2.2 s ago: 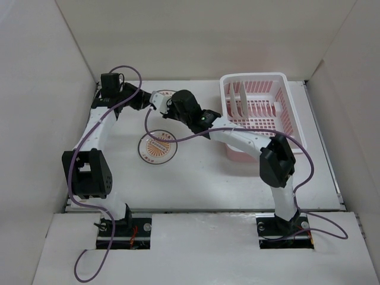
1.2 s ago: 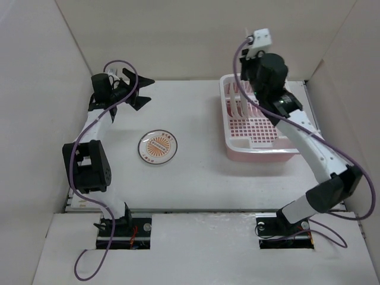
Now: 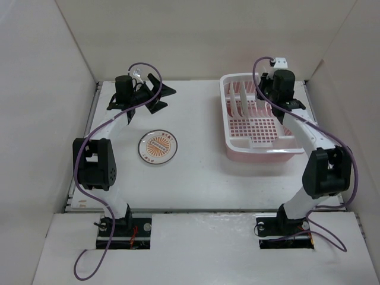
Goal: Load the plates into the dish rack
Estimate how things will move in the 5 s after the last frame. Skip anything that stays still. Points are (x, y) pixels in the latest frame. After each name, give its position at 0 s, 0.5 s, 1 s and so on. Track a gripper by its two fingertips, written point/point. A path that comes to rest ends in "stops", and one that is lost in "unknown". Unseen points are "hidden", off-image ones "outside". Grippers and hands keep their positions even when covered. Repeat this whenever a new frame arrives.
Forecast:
plate with orange sunburst: (262, 89) (258, 95) (257, 98) (255, 100) stops
robot's left gripper: (167, 103)/(175, 91) (167, 103)/(175, 91) (167, 103)/(175, 91) (167, 104)/(175, 91) (167, 104)/(176, 92) (168, 104)/(176, 92) (166, 105)/(175, 93) (149, 111)/(162, 97) (137, 148)/(149, 132) (144, 168)/(153, 152) (147, 158)/(151, 151)
robot's right gripper: (257, 88)/(259, 88) (254, 94)/(256, 94) (253, 97)/(255, 97) (252, 99)/(254, 99) (251, 98)/(256, 98) (249, 97)/(257, 98) (252, 89)/(262, 89) (263, 69)/(285, 71) (249, 66)/(271, 63) (236, 70)/(256, 64) (234, 70)/(254, 64)

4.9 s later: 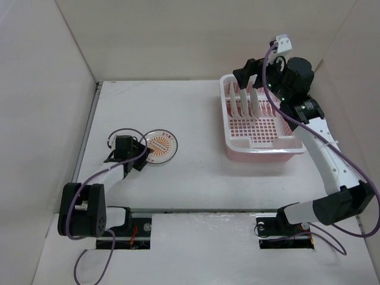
plate with orange sunburst: (159, 146) (161, 142) (162, 123) (163, 100) (167, 103) (172, 102) (171, 106) (184, 94) (252, 64) (278, 76) (272, 90)
robot's left gripper: (146, 160)/(151, 151) (148, 156)/(149, 155) (148, 143)/(148, 143) (150, 107)/(151, 107) (151, 108)/(152, 107) (157, 108)/(158, 107) (157, 107)/(158, 106) (163, 96)/(170, 84) (157, 100)/(167, 91) (161, 109)/(172, 99) (161, 109)/(172, 99)
robot's right gripper: (234, 71)/(254, 64) (233, 71)/(253, 64) (227, 75)/(246, 64) (190, 115)/(202, 95) (178, 127)/(186, 106) (174, 128)/(180, 109) (175, 118)/(175, 117) (187, 106)/(188, 105) (267, 64)/(268, 64) (273, 87)/(274, 87) (268, 97)/(269, 96)

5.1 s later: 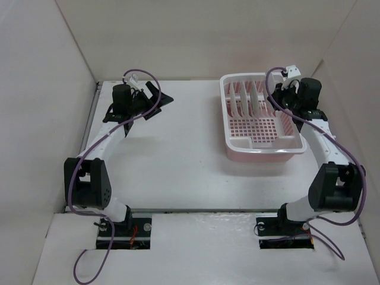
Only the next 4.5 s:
plate with orange sunburst: (271, 92) (267, 98) stops
robot's left gripper: (161, 109)/(172, 99) (161, 108)/(172, 98) (161, 108)/(173, 98) (162, 109)/(174, 99) (163, 110)/(174, 100) (163, 111)/(174, 101) (164, 110)/(175, 101) (164, 111)/(175, 101) (141, 89)/(158, 79) (142, 95)/(163, 88)
robot's right gripper: (268, 97)/(268, 97) (264, 103)/(264, 103) (264, 106)/(265, 106) (264, 104)/(265, 104) (264, 102)/(267, 101) (263, 101)/(267, 100) (260, 97)/(268, 95) (265, 83)/(285, 81) (258, 68)/(285, 67) (277, 111)/(305, 112)

